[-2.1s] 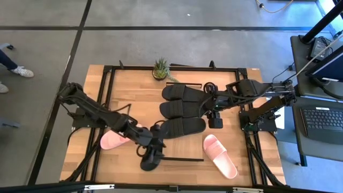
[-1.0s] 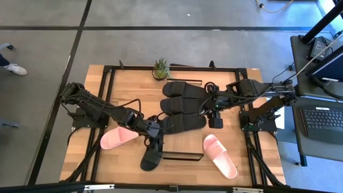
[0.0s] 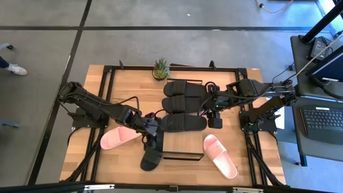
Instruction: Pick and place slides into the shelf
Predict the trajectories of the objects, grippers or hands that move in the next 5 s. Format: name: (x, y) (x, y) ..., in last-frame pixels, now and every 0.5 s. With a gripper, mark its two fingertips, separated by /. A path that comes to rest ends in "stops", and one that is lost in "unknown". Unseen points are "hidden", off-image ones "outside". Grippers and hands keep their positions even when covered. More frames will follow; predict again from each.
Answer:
robot's left gripper: (160, 133)/(160, 140) (156, 125)/(155, 133) (149, 135)/(149, 143) (148, 146)/(149, 155) (142, 154)/(144, 162) (141, 162)/(144, 170) (144, 165)/(146, 173) stops
robot's right gripper: (203, 114)/(203, 107) (207, 114)/(207, 106) (209, 114)/(209, 108) (207, 107)/(208, 101) stops

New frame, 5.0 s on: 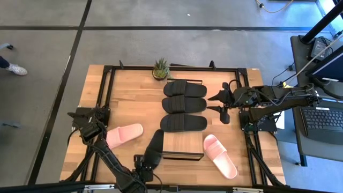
black slide sandal: (154, 151) (154, 151) (150, 148) (145, 145) (137, 147) (145, 122) (170, 109) (183, 122) (185, 139) (184, 142) (183, 142)
robot's left gripper: (146, 164)/(146, 172) (146, 165)/(146, 169) (146, 167)/(146, 168) (142, 164)/(142, 164) (136, 163)/(137, 164) (141, 143)/(141, 143) (153, 123)/(153, 123) (159, 131)/(159, 131) (161, 138)/(160, 138) (162, 143)/(162, 143) (160, 143)/(160, 144)
robot's right gripper: (208, 107)/(208, 100) (208, 107)/(209, 101) (208, 107)/(209, 101) (208, 107)/(208, 100) (208, 107)/(208, 100) (207, 107)/(208, 100) (206, 101)/(208, 96) (215, 100)/(217, 96) (222, 94)/(224, 92) stops

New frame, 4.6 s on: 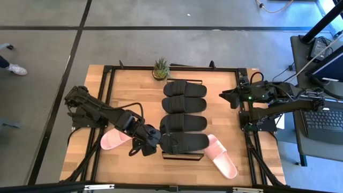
black slide sandal: (183, 143) (183, 142) (183, 141) (182, 140) (183, 138) (183, 136) stops
robot's left gripper: (161, 142)/(161, 142) (160, 144)/(160, 144) (162, 139)/(161, 139) (161, 135)/(160, 136) (161, 134)/(160, 135) (162, 132)/(158, 135) (163, 126)/(159, 129) (157, 123)/(153, 127) (157, 115)/(154, 122) (152, 107)/(150, 113) (149, 98)/(149, 104)
robot's right gripper: (220, 95)/(223, 93) (219, 95)/(222, 93) (219, 95)/(222, 93) (219, 95)/(222, 93) (219, 95)/(222, 93) (219, 95)/(222, 93) (219, 95)/(222, 93) (219, 95)/(222, 93) (213, 99)/(215, 93) (213, 115)/(216, 111) (221, 144)/(227, 143)

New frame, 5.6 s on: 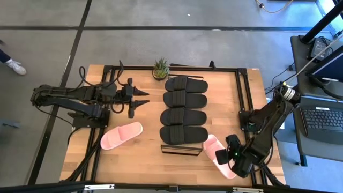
pink slide sandal: (220, 156) (219, 156) (219, 156) (221, 155) (228, 141) (233, 128) (228, 130) (219, 132) (215, 131) (214, 133) (213, 135)
robot's right gripper: (221, 156)/(227, 155) (218, 157)/(224, 157) (211, 158)/(217, 157) (213, 158)/(213, 158) (227, 146)/(227, 146) (231, 135)/(231, 135) (225, 138)/(225, 138) (215, 138)/(215, 138) (209, 137)/(209, 137) (208, 138)/(208, 136) (212, 145)/(212, 143)

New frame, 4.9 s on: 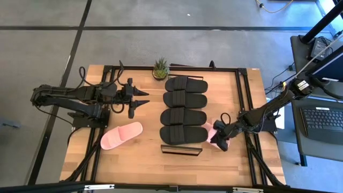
pink slide sandal: (213, 135) (215, 137) (215, 137) (215, 137) (208, 131) (191, 125) (188, 124) stops
robot's left gripper: (149, 95)/(150, 101) (149, 96)/(149, 101) (149, 96)/(149, 102) (149, 96)/(149, 102) (149, 96)/(149, 102) (149, 96)/(149, 102) (149, 96)/(149, 102) (149, 97)/(149, 103) (148, 103)/(148, 109) (140, 111)/(142, 113) (124, 119)/(127, 120)
robot's right gripper: (210, 142)/(211, 140) (223, 154)/(224, 153) (230, 150)/(232, 149) (229, 149)/(231, 148) (218, 135)/(220, 134) (209, 126)/(210, 125) (209, 126)/(211, 125) (213, 123)/(214, 122) (218, 107)/(218, 106) (220, 103)/(220, 101) (220, 101)/(220, 99)

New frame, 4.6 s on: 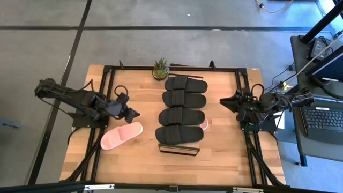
pink slide sandal: (121, 136) (121, 136) (121, 136) (121, 136) (121, 136) (121, 136) (121, 136) (121, 136) (122, 134) (124, 127) (127, 119)
robot's left gripper: (138, 113)/(140, 115) (121, 122)/(123, 123) (117, 134)/(119, 135) (108, 138)/(114, 140) (112, 136)/(118, 137) (112, 138)/(118, 140) (106, 140)/(112, 142) (100, 142)/(105, 145) (104, 143)/(110, 145) (108, 138)/(114, 140) (112, 127)/(118, 129)

